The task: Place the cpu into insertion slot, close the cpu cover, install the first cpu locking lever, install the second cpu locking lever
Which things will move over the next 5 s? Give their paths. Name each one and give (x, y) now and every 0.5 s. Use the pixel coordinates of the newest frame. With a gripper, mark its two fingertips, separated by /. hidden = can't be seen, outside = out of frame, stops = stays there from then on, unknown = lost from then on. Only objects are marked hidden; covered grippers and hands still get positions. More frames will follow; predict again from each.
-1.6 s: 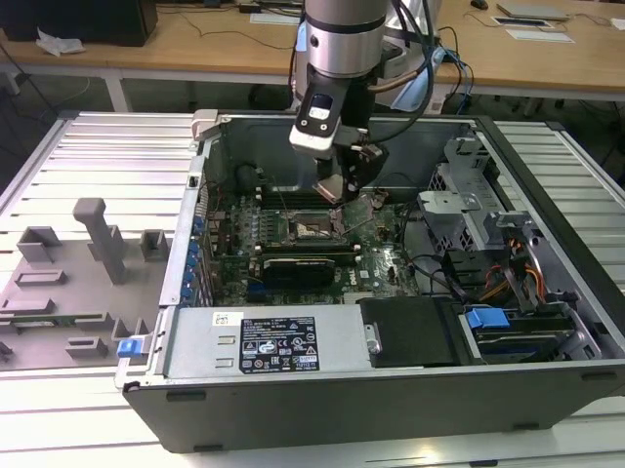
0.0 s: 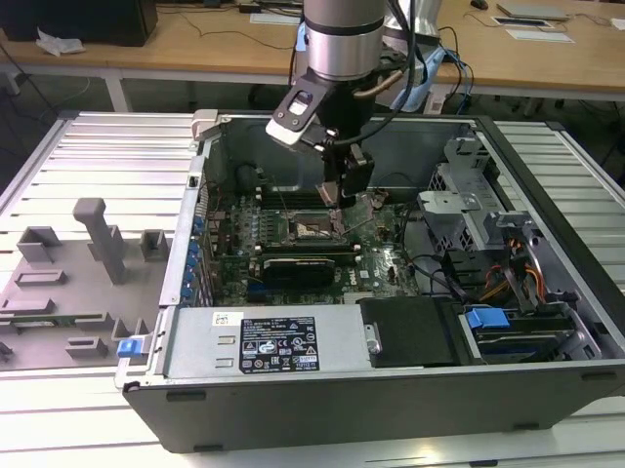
silver square CPU: (333, 194) (332, 196) (329, 199) (327, 205) (325, 211) (324, 214) (323, 214) (321, 214) stops
gripper: (345, 207)/(333, 186) (343, 209)/(336, 188) (339, 213)/(332, 192) (334, 219)/(328, 198) (332, 225)/(327, 203) (332, 228)/(326, 207) (329, 228)/(324, 207) (327, 227)/(323, 206) (325, 227)/(322, 206) stops

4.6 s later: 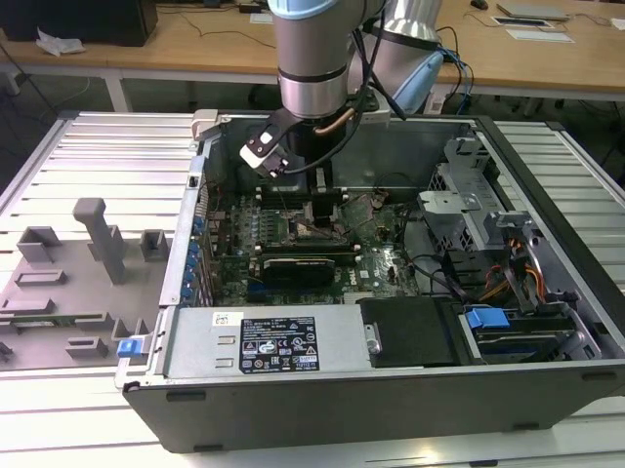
gripper: (323, 226)/(320, 205) (321, 227)/(318, 206) (320, 228)/(317, 208) (318, 229)/(316, 209) (317, 231)/(314, 211) (316, 232)/(314, 212) (315, 234)/(312, 214) stops

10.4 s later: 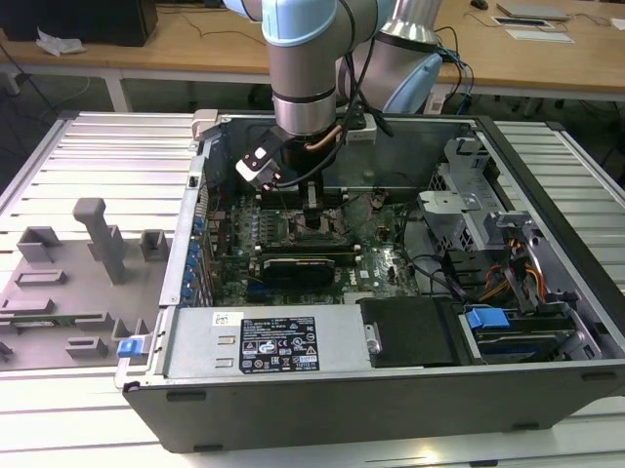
gripper: (313, 227)/(313, 227) (313, 227)/(313, 227) (313, 228)/(313, 227) (313, 228)/(313, 228) (314, 223)/(314, 223) (314, 216)/(314, 216) (315, 208)/(315, 207) (316, 203)/(316, 203) stops

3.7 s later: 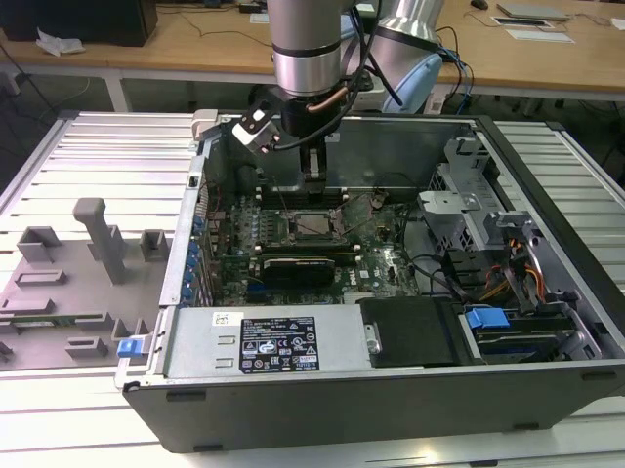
gripper: (316, 203)/(316, 203) (316, 203)/(316, 203) (316, 203)/(316, 203) (316, 201)/(316, 200) (310, 201)/(310, 201) (314, 201)/(314, 201) (322, 199)/(321, 199) (333, 199)/(333, 199) (348, 199)/(348, 199) (360, 199)/(360, 199) (374, 199)/(374, 199)

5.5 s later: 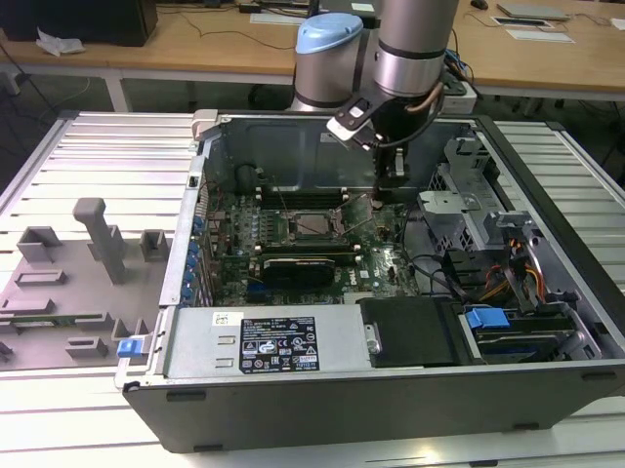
metal CPU cover frame: (356, 214) (355, 213) (354, 212) (353, 212) (351, 211) (345, 210) (336, 210) (320, 219) (312, 225) stops
gripper: (380, 200)/(380, 199) (384, 203)/(384, 203) (383, 209)/(383, 209) (374, 209)/(374, 209) (372, 209)/(372, 209) (365, 209)/(365, 209) (352, 209)/(352, 209) (340, 209)/(340, 209) (339, 210)/(339, 209) (336, 210)/(336, 210) (331, 212)/(331, 211)

